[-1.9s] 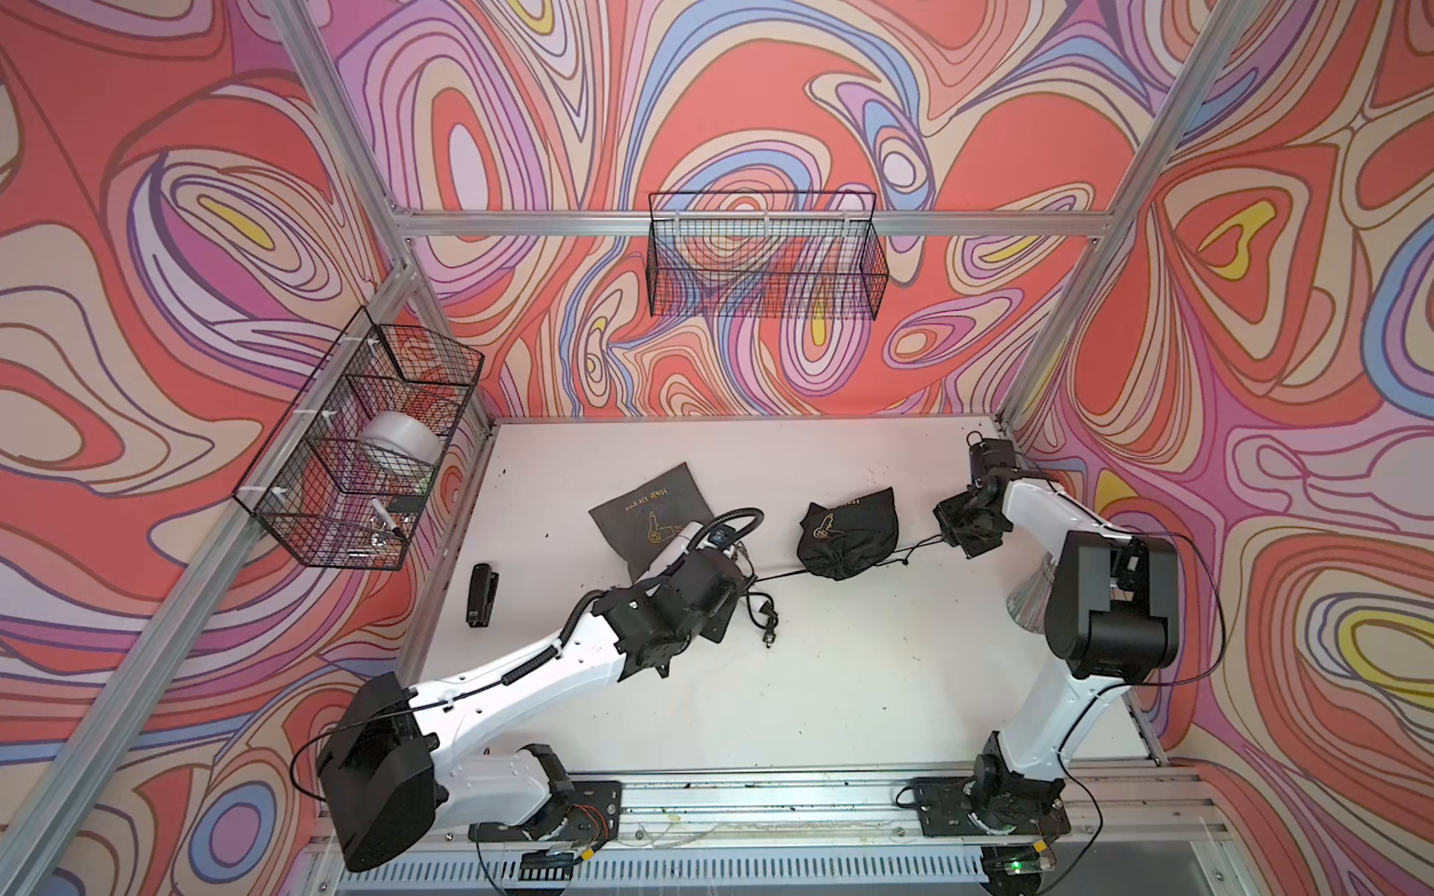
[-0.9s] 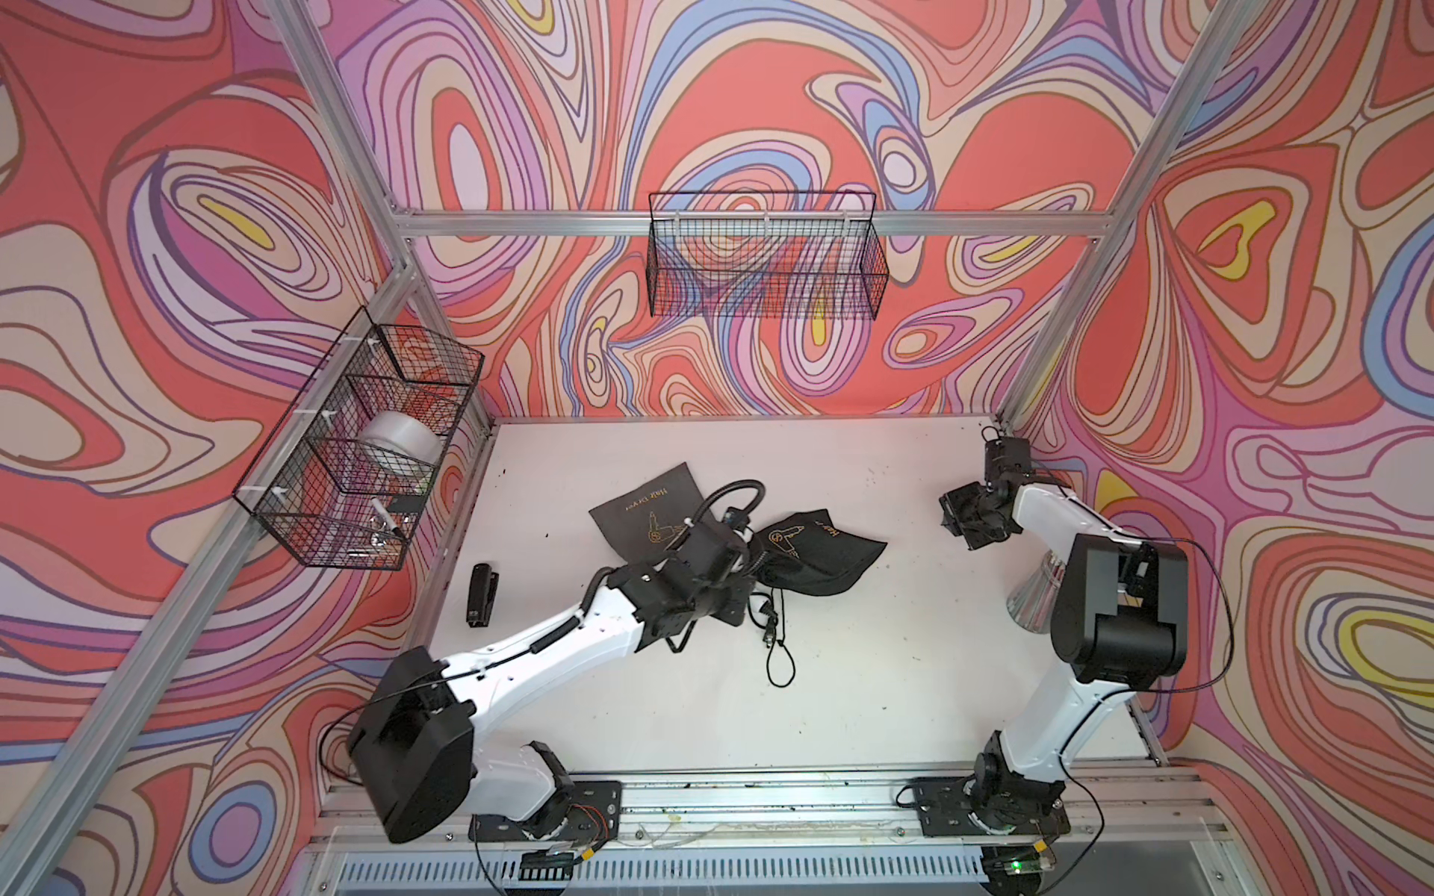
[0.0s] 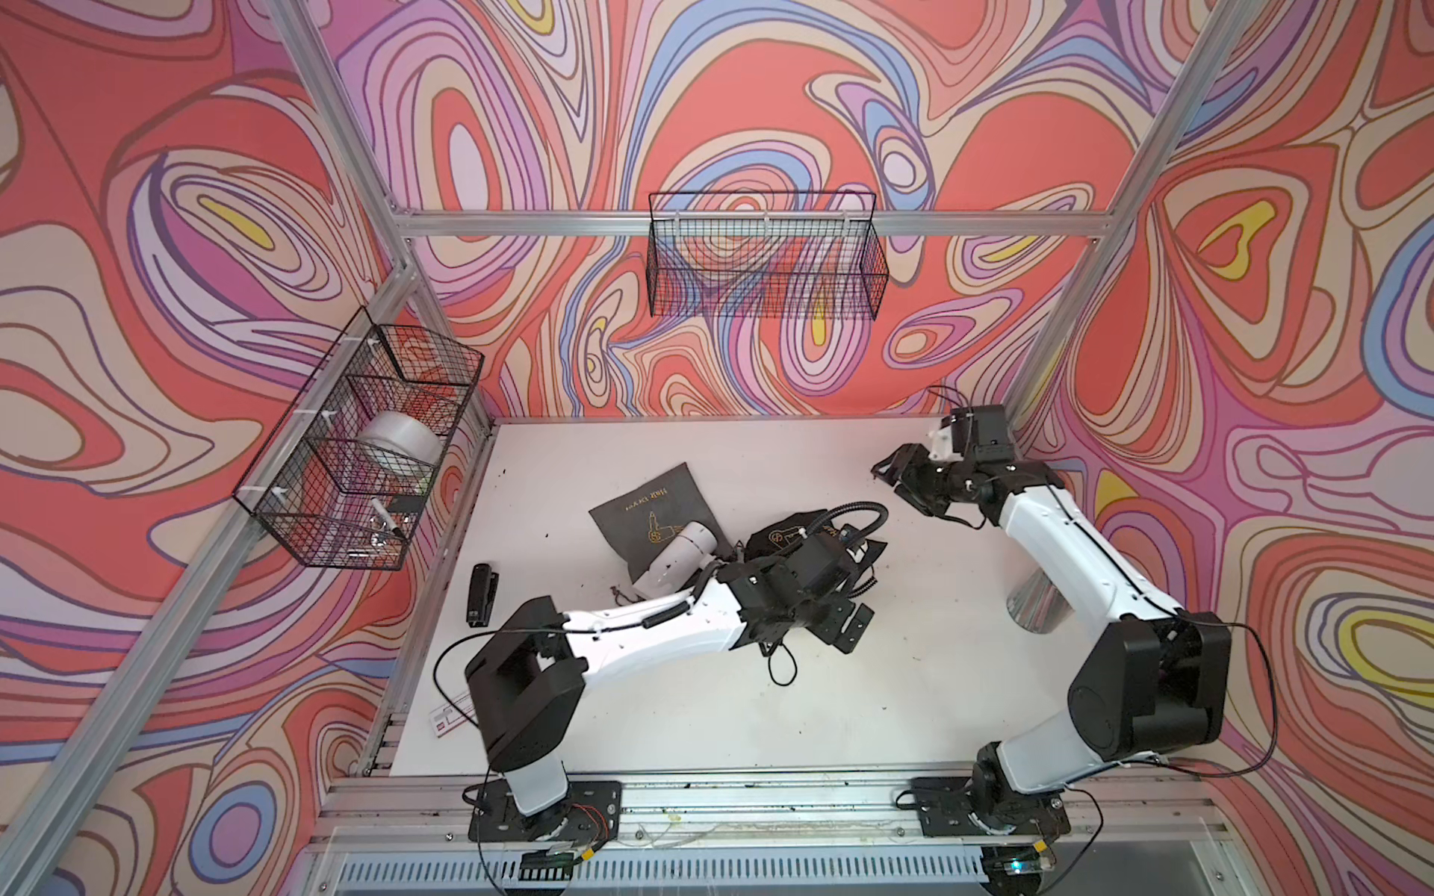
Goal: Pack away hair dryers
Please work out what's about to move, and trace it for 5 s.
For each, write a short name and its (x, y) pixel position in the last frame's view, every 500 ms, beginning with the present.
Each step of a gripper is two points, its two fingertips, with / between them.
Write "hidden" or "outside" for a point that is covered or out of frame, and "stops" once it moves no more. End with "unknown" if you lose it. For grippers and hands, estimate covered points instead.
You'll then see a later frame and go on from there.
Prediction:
black drawstring bag: (807, 553) (809, 553) (817, 556) (858, 544) (874, 542) (883, 536) stops
white hair dryer: (688, 562) (688, 562) (688, 562) (688, 562) (688, 562) (688, 562) (688, 562) (694, 554) (703, 541) (716, 534) (713, 530)
robot's left gripper: (815, 584)/(866, 619) (682, 566)/(742, 586) (625, 602)/(685, 606) (624, 607)/(684, 610) (617, 605)/(677, 606) (600, 616)/(659, 608) (599, 620)/(657, 612) (599, 620)/(657, 612) (602, 602)/(661, 596) (633, 533)/(687, 538) (678, 522)/(720, 532)
robot's right gripper: (875, 470)/(897, 490) (756, 538)/(781, 548) (755, 567)/(779, 578) (823, 556)/(846, 571) (826, 540)/(851, 553) (732, 567)/(763, 560) (729, 591)/(759, 576) (732, 601)/(749, 591) (747, 598)/(765, 586) (762, 581)/(780, 567) (760, 582)/(778, 566)

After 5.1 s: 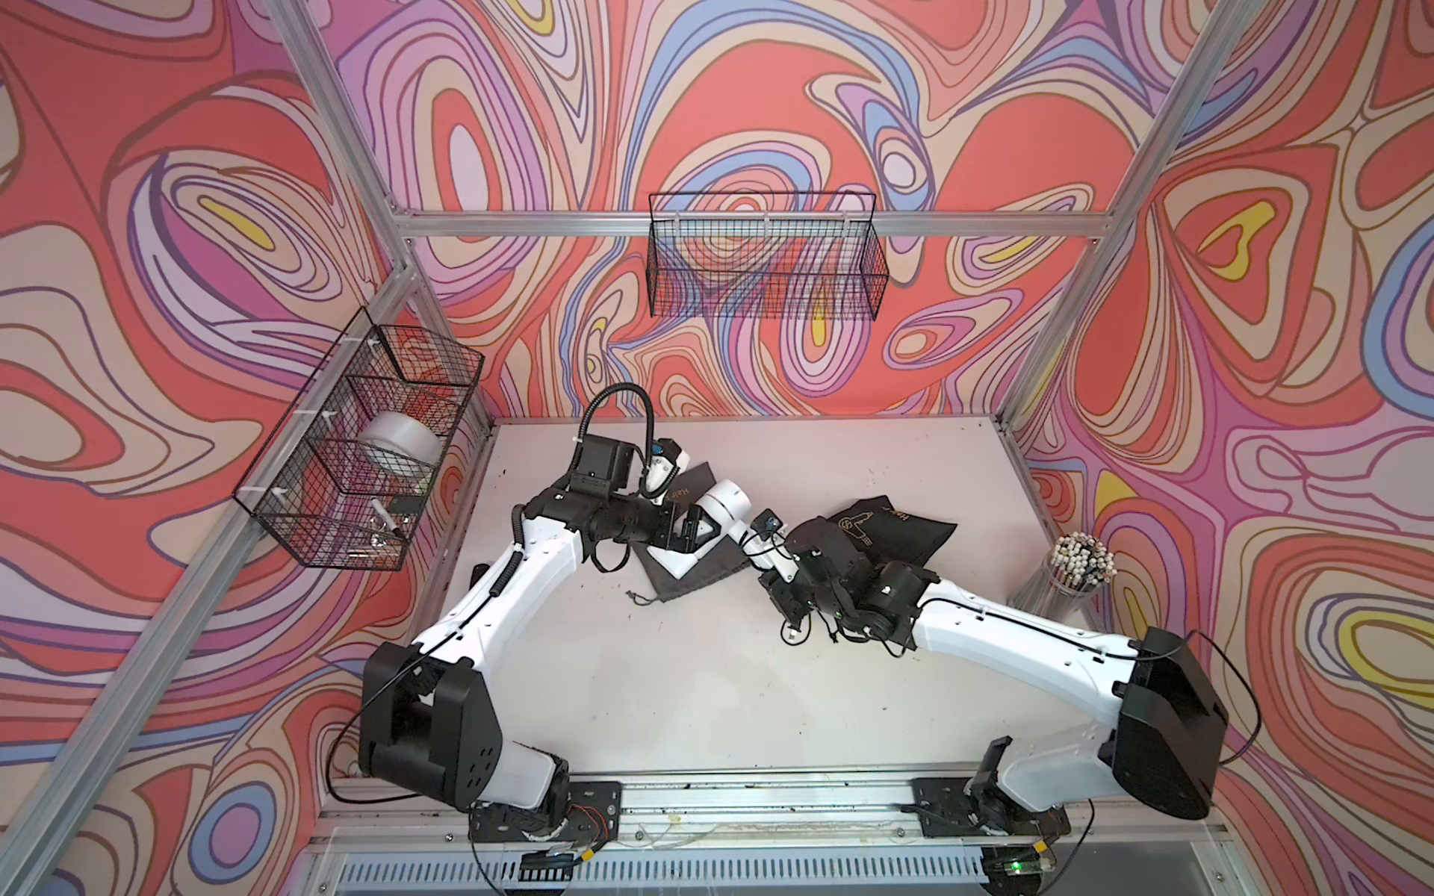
white hair dryer: (710, 529) (706, 535) (706, 535) (709, 536) (719, 540) (721, 541) (716, 541) (714, 546) (715, 553) (724, 553) (728, 553)
robot's left gripper: (679, 521)/(718, 530) (706, 517)/(731, 523) (709, 529)/(728, 533) (711, 540)/(725, 542) (723, 541)/(741, 545) (717, 523)/(742, 527) (710, 522)/(735, 525) (710, 535)/(736, 536) (705, 534)/(731, 536) (720, 535)/(742, 538) (728, 540)/(747, 545)
robot's right gripper: (761, 580)/(779, 563) (759, 585)/(777, 567) (760, 584)/(778, 566) (762, 582)/(780, 565) (769, 583)/(788, 568) (743, 559)/(764, 551) (725, 552)/(743, 548) (728, 565)/(746, 563) (752, 572)/(782, 567) (776, 567)/(796, 565) (764, 566)/(777, 561)

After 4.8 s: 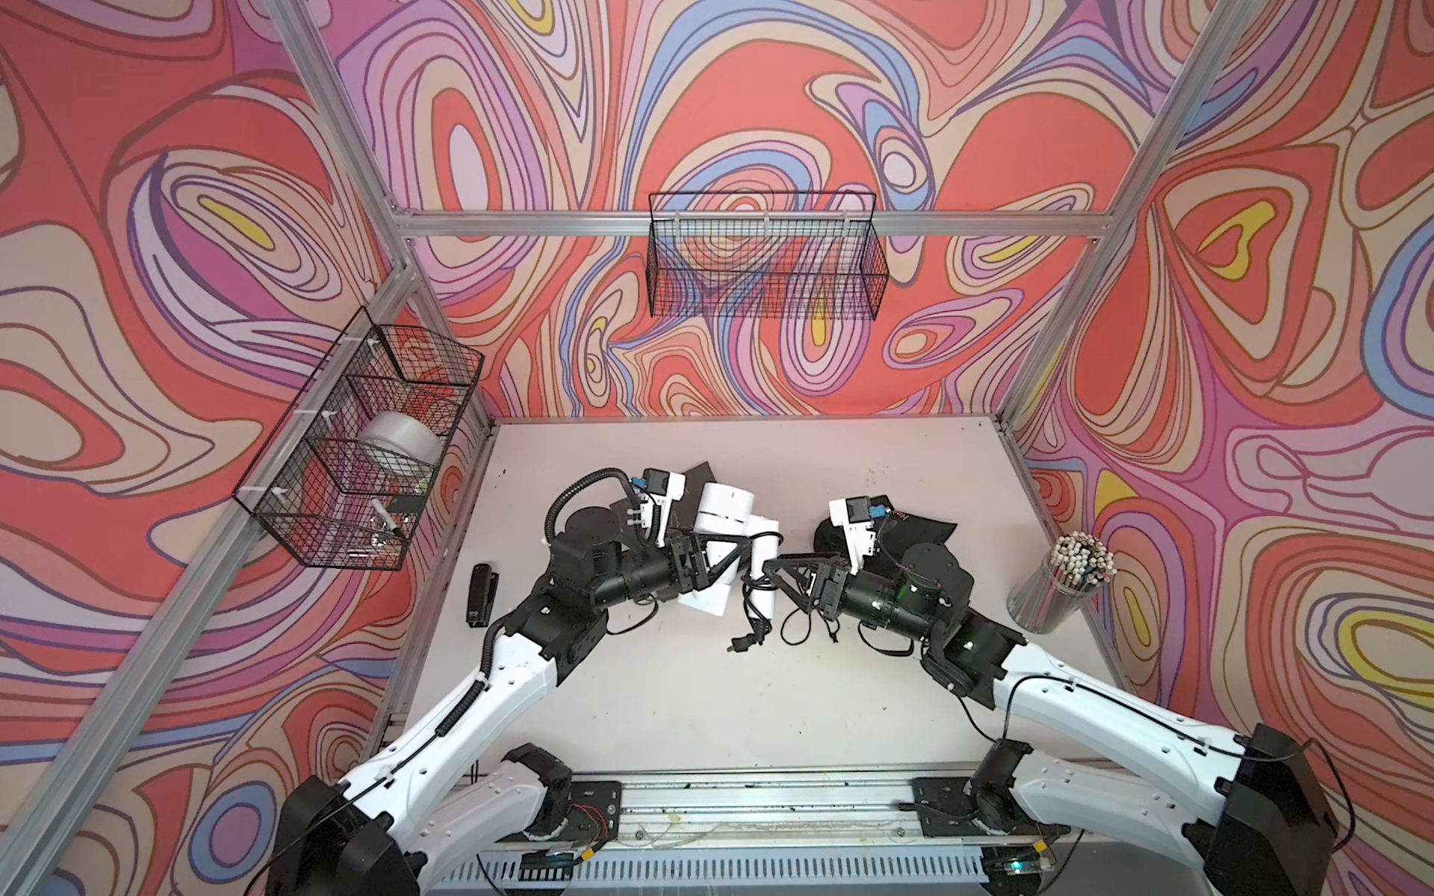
white hair dryer: (726, 553) (730, 553) (730, 553) (725, 548) (719, 540) (719, 542) (723, 550) (734, 562) (777, 574) (795, 591) (798, 601)
robot's left gripper: (725, 538)/(745, 542) (731, 536)/(749, 542) (730, 535)/(748, 542) (724, 531)/(741, 535) (717, 523)/(734, 525) (717, 523)/(734, 525) (720, 532)/(739, 533) (717, 534)/(746, 536) (678, 534)/(726, 533) (670, 562)/(692, 568) (673, 573)/(702, 587)
robot's right gripper: (764, 566)/(778, 561) (759, 560)/(768, 556) (757, 555)/(761, 554) (749, 544)/(752, 544) (741, 532)/(743, 533) (739, 532)/(742, 533) (742, 543)/(747, 544) (752, 559)/(756, 560) (796, 555)/(803, 563) (812, 584)/(823, 597) (812, 587)/(824, 599)

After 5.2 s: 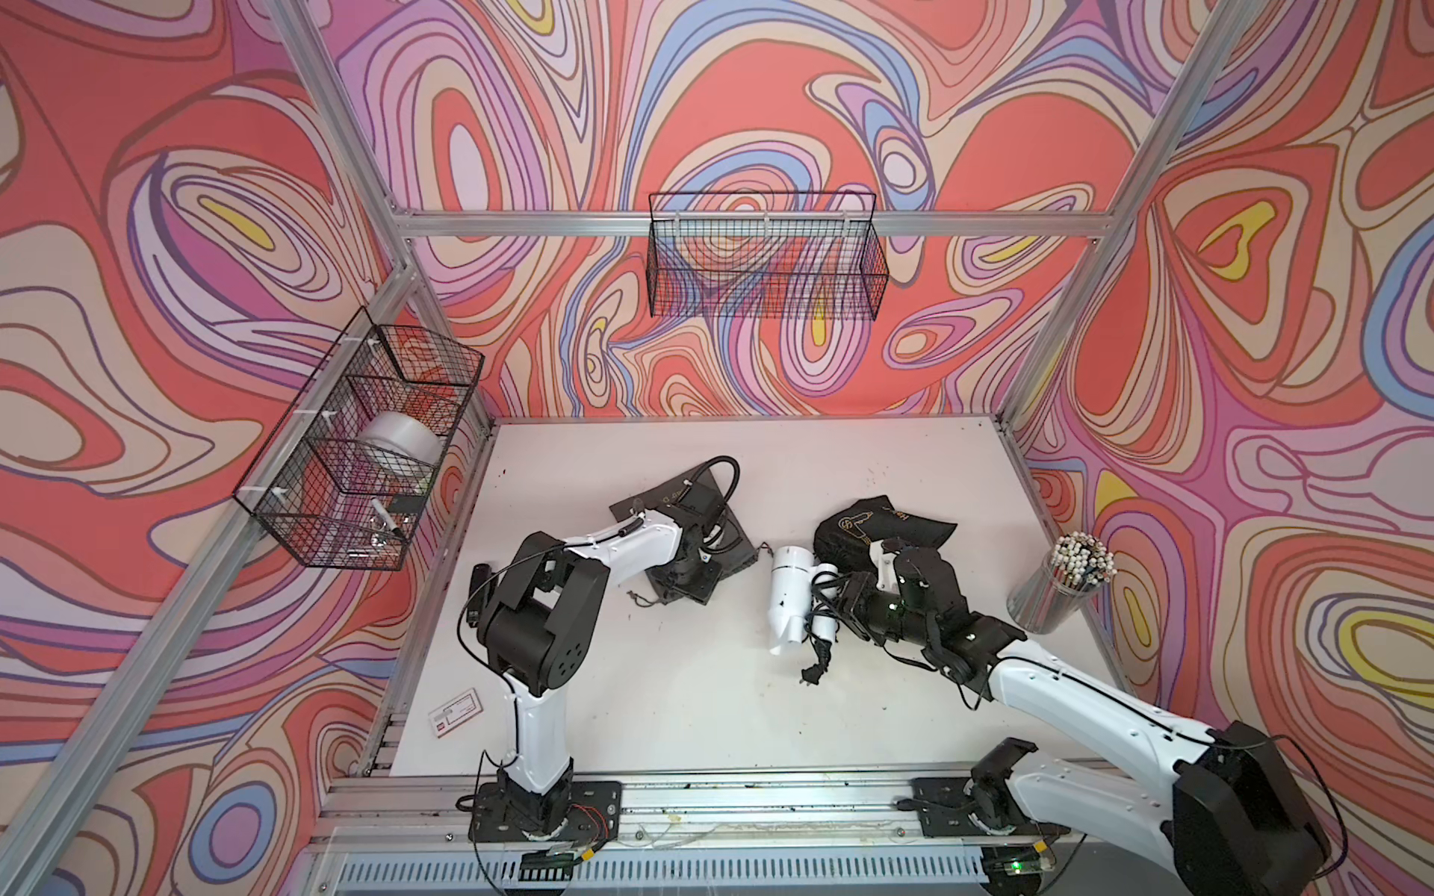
grey drawstring pouch: (686, 533) (699, 542) (698, 543) (697, 544) (697, 544) (700, 546) (705, 545) (719, 538) (735, 530) (747, 526) (733, 545)
white hair dryer: (798, 603) (804, 607) (803, 610) (801, 613) (800, 617) (798, 624) (769, 636) (758, 637) (753, 635) (748, 632) (751, 624)
robot's left gripper: (684, 585)/(708, 596) (708, 599)/(726, 603) (705, 591)/(726, 599) (700, 602)/(720, 612) (705, 606)/(713, 611) (711, 598)/(711, 598) (716, 581)/(716, 582) (729, 574)/(730, 575) (739, 570)/(739, 570) (752, 565)/(752, 565) (739, 576)/(740, 576)
robot's right gripper: (814, 589)/(825, 602) (818, 595)/(830, 608) (817, 601)/(829, 614) (816, 603)/(828, 615) (815, 604)/(827, 616) (813, 609)/(825, 620) (774, 624)/(788, 630) (765, 622)/(779, 627) (764, 619)/(778, 623) stops

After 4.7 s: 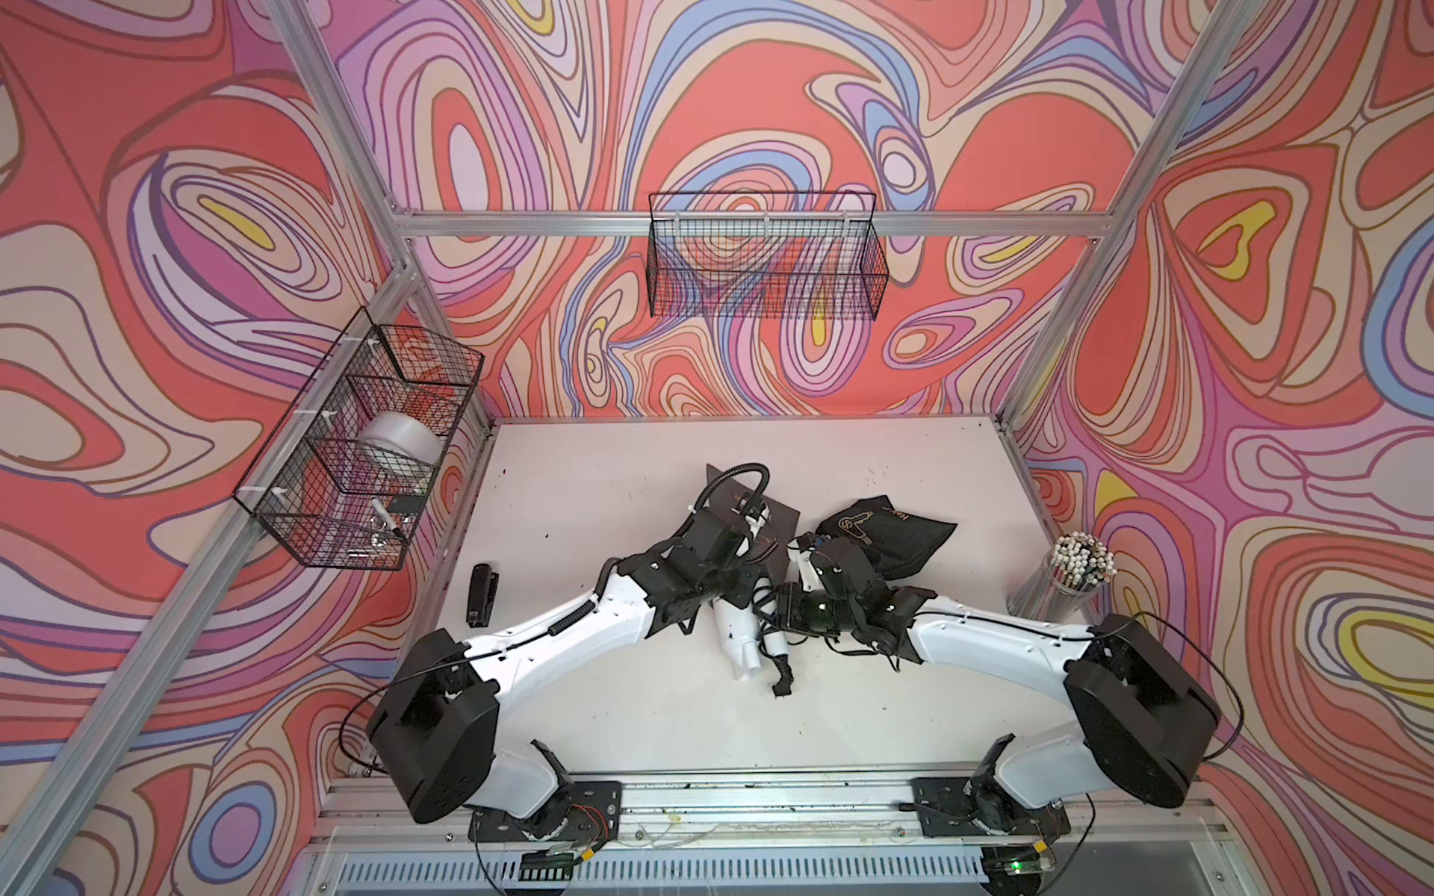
grey drawstring pouch: (744, 531) (724, 558) (716, 568) (714, 570) (712, 573) (703, 593) (700, 590) (704, 581) (720, 571) stops
robot's left gripper: (751, 563)/(751, 563) (732, 588)/(733, 589) (735, 612)/(736, 613) (731, 621)/(731, 621) (744, 612)/(745, 613) (756, 601)/(757, 602) (757, 598)/(758, 599) (750, 610)/(750, 610) (744, 633)/(745, 634) (756, 646)/(756, 647) (765, 624)/(766, 625)
robot's right gripper: (754, 610)/(770, 614) (767, 602)/(779, 611) (770, 594)/(777, 607) (772, 584)/(777, 598) (758, 569)/(766, 582) (736, 585)/(745, 596) (751, 579)/(756, 592) (755, 574)/(760, 588) (773, 570)/(776, 585) stops

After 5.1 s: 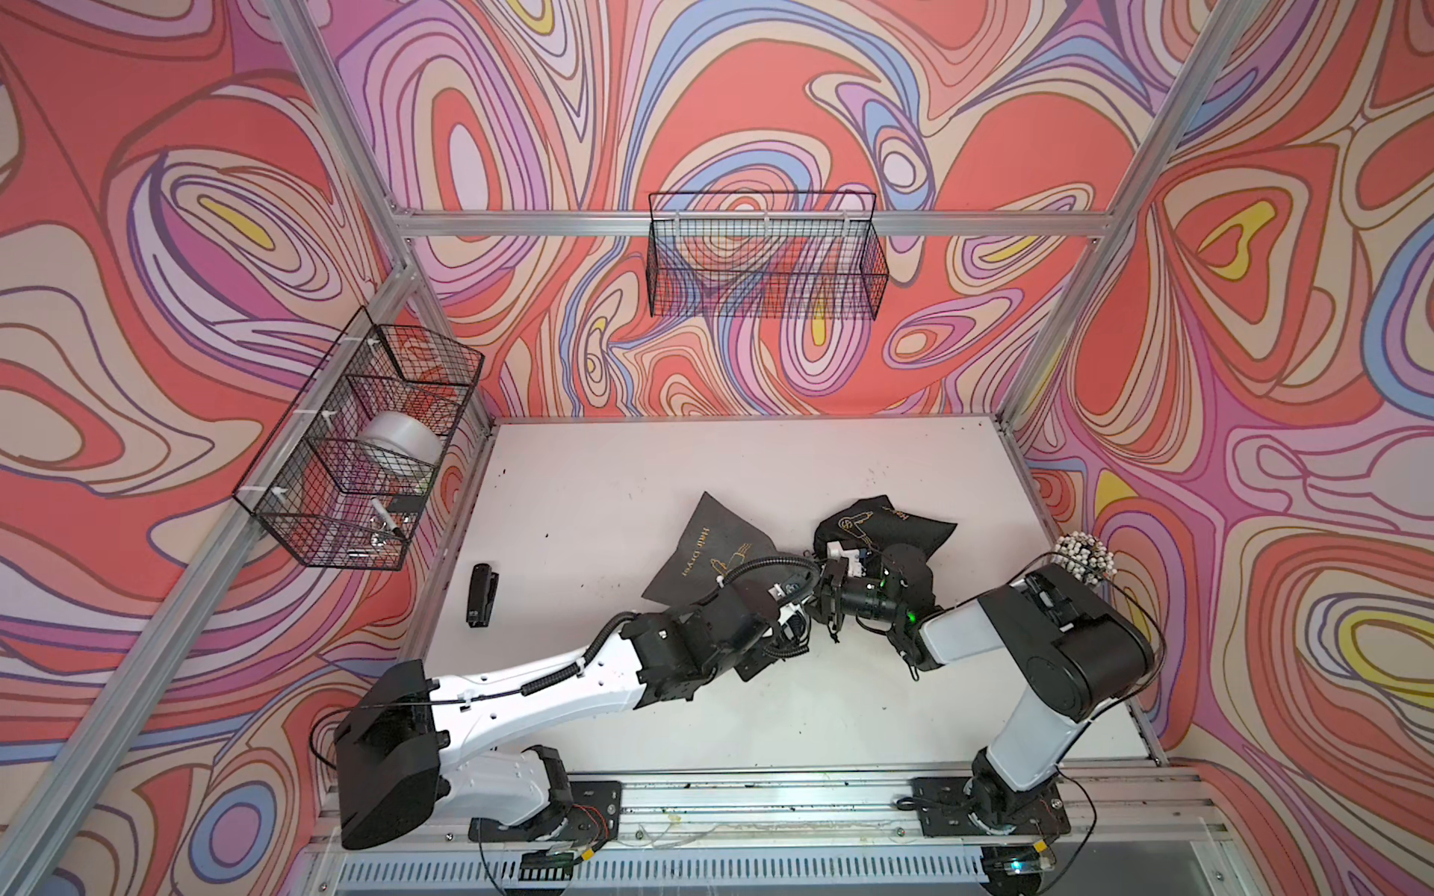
grey drawstring pouch: (719, 564) (713, 576) (713, 569) (718, 563) (719, 567) (717, 578) (708, 582) (716, 581) (717, 580) (713, 600) (714, 610)
robot's left gripper: (771, 617)/(771, 618) (781, 612)/(782, 613) (771, 628)/(772, 629) (769, 638)/(769, 638) (761, 629)/(761, 630) (781, 617)/(781, 618) (780, 625)/(780, 626) (763, 627)/(763, 628) (758, 634)/(759, 635) (749, 634)/(749, 634) (740, 604)/(760, 640)
robot's right gripper: (780, 575)/(781, 592) (760, 572)/(765, 586) (767, 565)/(769, 580) (776, 562)/(775, 579) (773, 572)/(772, 589) (750, 577)/(754, 590) (748, 577)/(753, 588) (751, 575)/(757, 588) (754, 572)/(758, 587) (742, 606)/(750, 618) (744, 610)/(753, 620)

